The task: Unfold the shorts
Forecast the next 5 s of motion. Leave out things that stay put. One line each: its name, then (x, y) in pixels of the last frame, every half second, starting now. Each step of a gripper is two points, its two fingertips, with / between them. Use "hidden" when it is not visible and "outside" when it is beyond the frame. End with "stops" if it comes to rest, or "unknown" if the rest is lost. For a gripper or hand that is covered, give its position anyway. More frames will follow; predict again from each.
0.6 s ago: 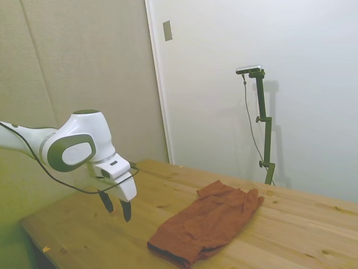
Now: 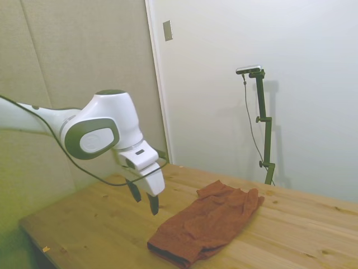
rust-brown shorts: (205, 223) (205, 223) (205, 223) (205, 223) (205, 223) (205, 223) (205, 223) (204, 224) (201, 224) (193, 221) (187, 220)
robot gripper: (138, 202)/(154, 215) (156, 214)/(173, 232) (175, 226)/(192, 248) (193, 238)/(210, 265) (188, 241)/(203, 265) (182, 245)/(195, 265) (182, 251)/(189, 261) (181, 248)/(183, 250) (167, 225)/(170, 227) (139, 205)/(141, 206) (119, 203)/(122, 205)

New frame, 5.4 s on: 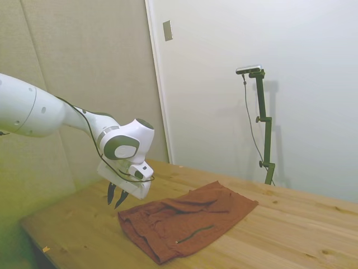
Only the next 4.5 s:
rust-brown shorts: (186, 221) (186, 221) (186, 221) (186, 221) (186, 221) (186, 221) (186, 220) (186, 218) (185, 214) (184, 212)
robot gripper: (109, 205)/(115, 209) (160, 182)/(171, 191) (214, 184)/(225, 201) (219, 188)/(226, 205) (216, 189)/(223, 205) (211, 184)/(215, 195) (205, 179)/(208, 185) (198, 175)/(200, 176) (184, 171)/(185, 172) (178, 168)/(180, 171)

